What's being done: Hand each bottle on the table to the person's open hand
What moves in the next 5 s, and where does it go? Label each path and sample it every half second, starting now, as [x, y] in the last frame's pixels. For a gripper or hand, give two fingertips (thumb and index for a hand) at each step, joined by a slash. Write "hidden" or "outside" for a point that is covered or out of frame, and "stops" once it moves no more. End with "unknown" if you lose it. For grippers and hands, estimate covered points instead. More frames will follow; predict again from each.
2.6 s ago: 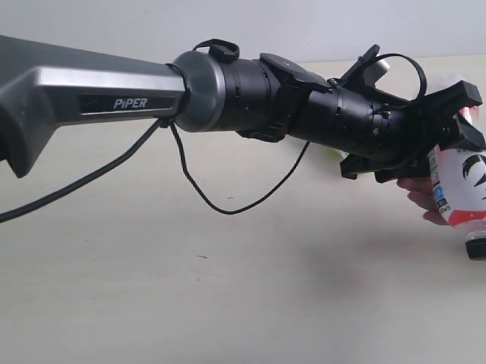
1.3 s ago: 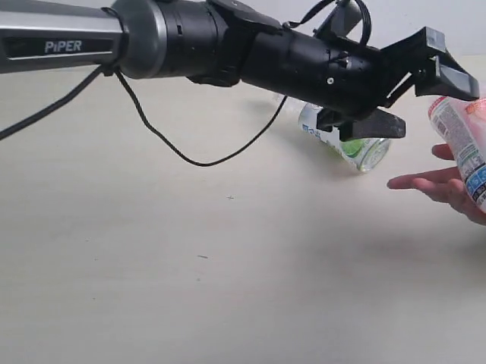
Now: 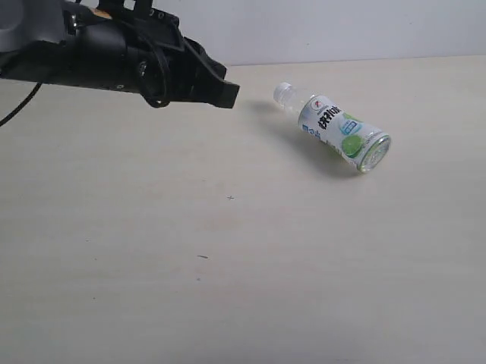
person's hand: outside outside outside outside [433, 121]/[399, 135] [432, 131]/[396, 146] [429, 138]/[392, 155] [427, 141]/[391, 158] [425, 143]/[390, 160] [423, 144]/[388, 161] [422, 149]/[386, 168]
robot's left gripper: [234, 79]/[234, 80] [210, 63]/[210, 64] [140, 96]/[141, 96] [119, 191]/[120, 191] stops
robot's right gripper: outside outside outside outside outside outside outside [328, 98]/[364, 81] [327, 135]/[364, 112] [317, 143]/[352, 118] [315, 140]/[349, 115]

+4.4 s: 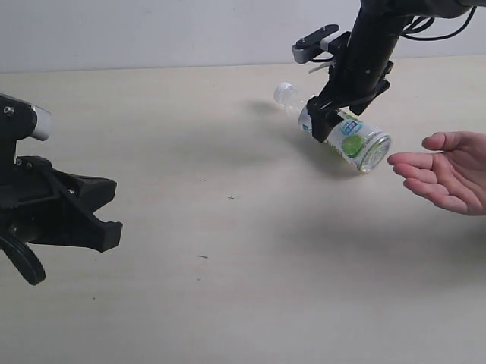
clear bottle with lime label: [336, 128] [336, 128] [336, 128] [336, 128] [341, 110] [380, 25] [456, 27] [459, 132] [453, 157] [452, 158] [443, 158]
person's hand: [423, 143]/[388, 159] [422, 148]/[386, 167] [423, 153]/[387, 172] [423, 154]/[388, 173] [424, 156]/[390, 175] [421, 156]/[388, 175] [412, 149]/[382, 164] [415, 156]/[389, 174] [417, 157]/[400, 172] [417, 155]/[404, 166] [416, 150]/[398, 158]
robot's right gripper: [318, 141]/[353, 116] [315, 140]/[349, 115] [315, 140]/[349, 115] [318, 146]/[347, 125] [321, 137]/[348, 124] [351, 21]/[389, 6] [428, 2]/outside [446, 170]/outside [442, 166]/outside [427, 175]/outside [429, 168]/outside

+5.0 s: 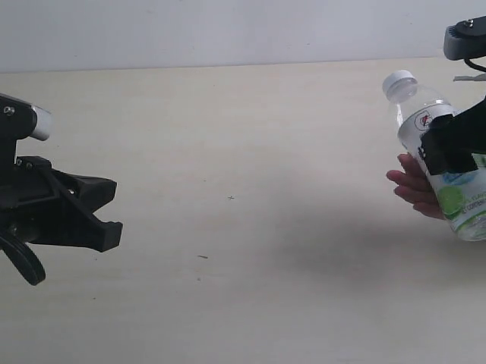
robot's left gripper: [119, 191]/[120, 191] [119, 191]/[120, 191] [119, 191]/[120, 191] [119, 191]/[120, 191] [119, 191]/[120, 191] [119, 191]/[120, 191] [119, 191]/[120, 191] [119, 191]/[120, 191] [119, 191]/[120, 191] [119, 191]/[120, 191] [38, 137]/[39, 138]
robot's right gripper: [429, 168]/outside outside outside outside outside outside outside outside outside stops

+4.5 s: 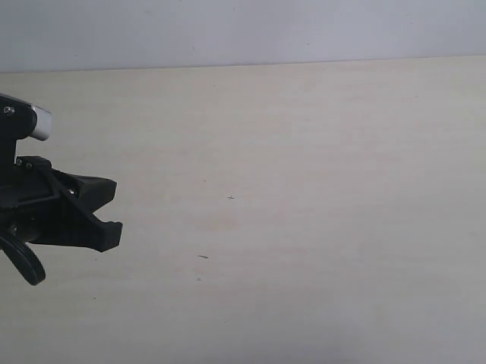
robot's left gripper: [119, 191]/[120, 191] [38, 137]/[39, 138] outside outside outside outside outside stops

